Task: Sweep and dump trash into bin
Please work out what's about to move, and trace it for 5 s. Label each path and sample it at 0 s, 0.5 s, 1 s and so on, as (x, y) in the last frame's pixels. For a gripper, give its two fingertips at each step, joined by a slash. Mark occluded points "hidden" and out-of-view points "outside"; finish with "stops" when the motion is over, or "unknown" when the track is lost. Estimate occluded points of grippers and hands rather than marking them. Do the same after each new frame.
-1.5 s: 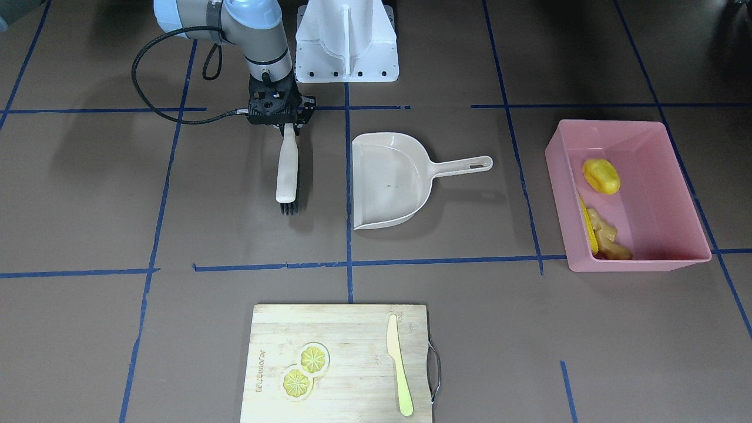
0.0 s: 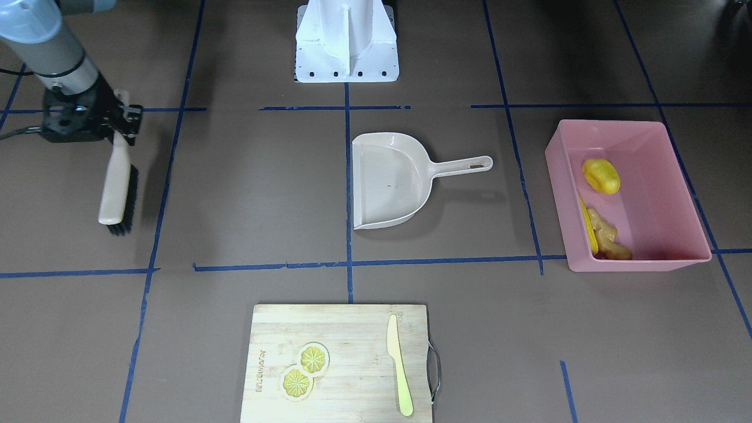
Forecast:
white brush with black bristles: (117, 182) (74, 181) (30, 179) (8, 179) stops
robot's right gripper: (132, 147)/(118, 147) (60, 142)/(47, 142) (29, 151)/(17, 152) (18, 147)/(6, 148) (20, 152)/(7, 152) (23, 150)/outside outside outside outside outside outside

